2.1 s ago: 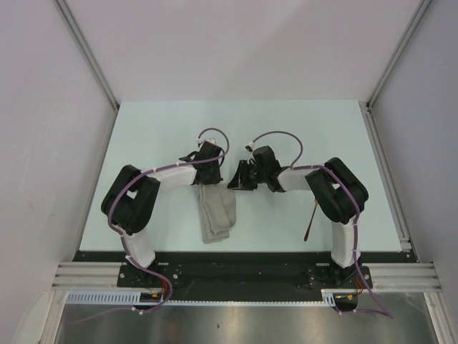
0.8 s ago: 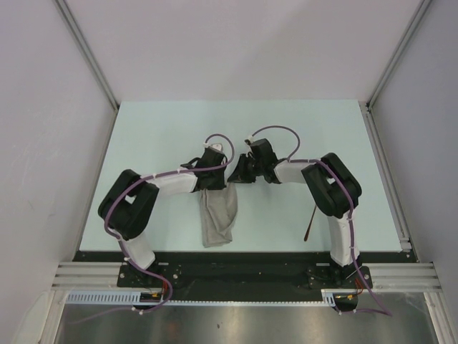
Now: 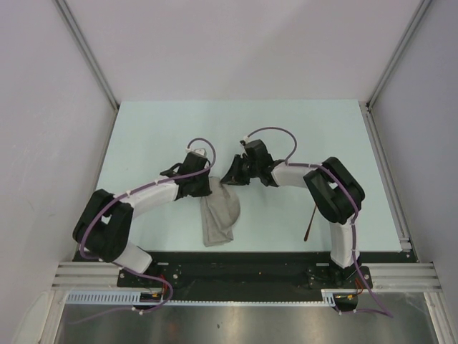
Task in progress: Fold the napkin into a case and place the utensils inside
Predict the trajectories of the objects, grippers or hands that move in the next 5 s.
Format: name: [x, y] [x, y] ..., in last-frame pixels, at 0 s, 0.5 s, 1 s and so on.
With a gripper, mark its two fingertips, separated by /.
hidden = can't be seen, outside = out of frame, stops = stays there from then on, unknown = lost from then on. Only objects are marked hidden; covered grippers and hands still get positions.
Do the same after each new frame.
robot's left gripper: [208, 192]/[209, 192] [198, 184]/[200, 183] [199, 189]/[207, 187] [184, 193]/[198, 188] [189, 194]/[201, 189] [199, 188]/[202, 186] [202, 185]/[202, 185] [202, 185]/[204, 185] [198, 173]/[204, 171] [207, 180]/[214, 179] [203, 180]/[211, 180]
robot's right gripper: [222, 182]/[222, 182] [211, 180]/[211, 181] [203, 184]/[205, 188] [201, 184]/[202, 186] [204, 186]/[204, 187] [205, 186]/[205, 187] [208, 186]/[210, 188] [217, 189]/[223, 189] [218, 194]/[222, 194] [216, 194]/[218, 194] [216, 194]/[218, 194]

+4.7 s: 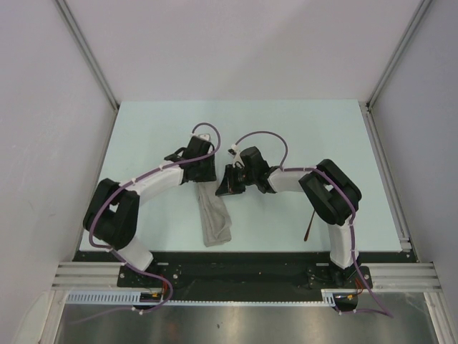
robot's left gripper: [207, 178]/[215, 178] [203, 182]/[211, 182] [209, 182]/[209, 182] [206, 178]/[206, 178] [203, 173]/[203, 173] [203, 173]/[203, 173] [200, 170]/[200, 170] [200, 169]/[200, 169] [199, 169]/[199, 169] [196, 172]/[196, 172] [191, 175]/[191, 175]
robot's right gripper: [216, 194]/[218, 194] [216, 194]/[217, 194] [217, 196]/[219, 196] [219, 210]/[227, 208] [218, 236]/[225, 232] [217, 235]/[223, 232] [220, 242]/[223, 241] [224, 237]/[227, 236] [212, 215]/[215, 215] [214, 222]/[216, 222] [213, 222]/[215, 222]

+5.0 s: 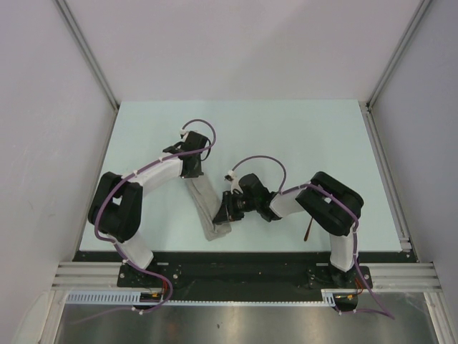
robot's left gripper: [192, 175]/[192, 175] [189, 177]/[189, 177] [188, 177]/[188, 177] [183, 177]/[190, 176] [178, 180]/[191, 177] [183, 183]/[194, 180] [189, 181]/[190, 181] [192, 177]/[192, 177] [197, 177]/[197, 177] stops
robot's right gripper: [213, 222]/[215, 222] [210, 218]/[214, 218] [202, 189]/[205, 189] [202, 197]/[205, 198] [202, 198]/[205, 198] [202, 198]/[205, 198] [201, 199]/[204, 198] [202, 195]/[209, 193] [201, 189]/[208, 187] [198, 184]/[203, 182] [199, 189]/[206, 188]

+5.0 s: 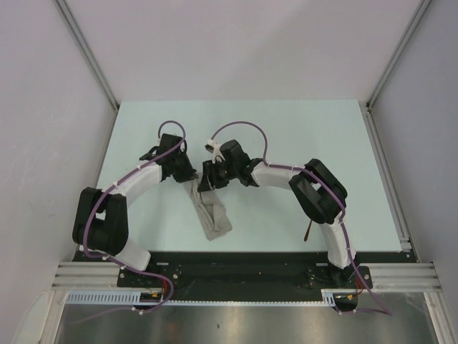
robot's left gripper: [196, 177]/[196, 177] [195, 178]/[195, 178] [196, 176]/[196, 176] [197, 176]/[197, 176] [186, 173]/[190, 171] [190, 188]/[194, 187] [191, 184]/[193, 184] [192, 180]/[192, 180] [193, 183]/[193, 183] [190, 183]/[190, 183] [183, 185]/[183, 185]
robot's right gripper: [199, 190]/[205, 188] [196, 177]/[203, 174] [192, 185]/[199, 182] [196, 183]/[197, 183] [204, 184]/[204, 184] [207, 184]/[207, 184] [207, 185]/[207, 185] [201, 189]/[201, 189] [196, 189]/[196, 189] [191, 188]/[191, 189] [195, 186]/[197, 187]

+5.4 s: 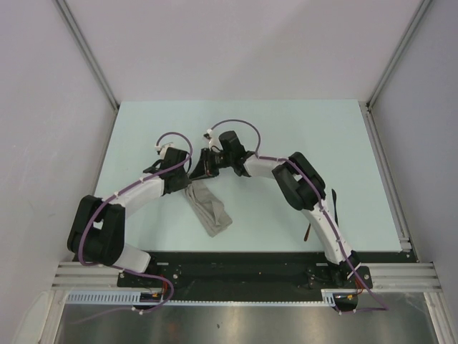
robot's left gripper: [183, 184]/[183, 184] [184, 185]/[184, 185] [184, 189]/[184, 189] [185, 188]/[185, 188] [185, 190]/[185, 190] [185, 190]/[185, 190] [183, 191]/[186, 189] [193, 198]/[196, 197] [190, 196]/[192, 195] [195, 192]/[197, 192] [205, 197]/[208, 196]
robot's right gripper: [190, 179]/[192, 179] [183, 188]/[183, 188] [193, 187]/[194, 187] [191, 186]/[192, 186] [186, 195]/[186, 195] [191, 196]/[192, 197] [210, 195]/[211, 195] [207, 206]/[208, 206] [208, 220]/[210, 220] [210, 212]/[212, 212] [216, 212]/[217, 213]

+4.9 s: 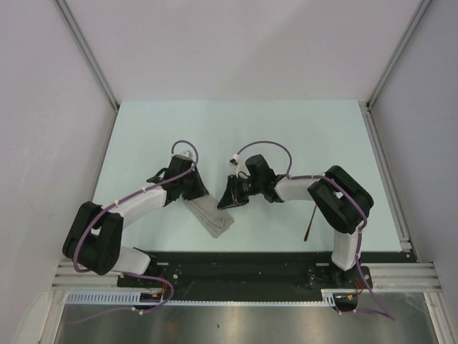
robot's left gripper: [205, 194]/[208, 193] [196, 190]/[202, 187] [182, 187]/[190, 183] [177, 186]/[183, 184] [180, 187]/[180, 187] [182, 187]/[182, 187] [182, 189]/[182, 189] [184, 188]/[184, 188] [187, 189]/[187, 189] [186, 188]/[191, 187] [201, 213]/[204, 212]
robot's right gripper: [218, 207]/[219, 208] [213, 225]/[215, 225] [212, 213]/[218, 212] [194, 193]/[195, 193] [189, 189]/[190, 189] [185, 193]/[186, 193] [184, 195]/[185, 195] [190, 194]/[191, 194] [187, 202]/[188, 202] [203, 199]/[210, 198] [221, 221]/[229, 218]

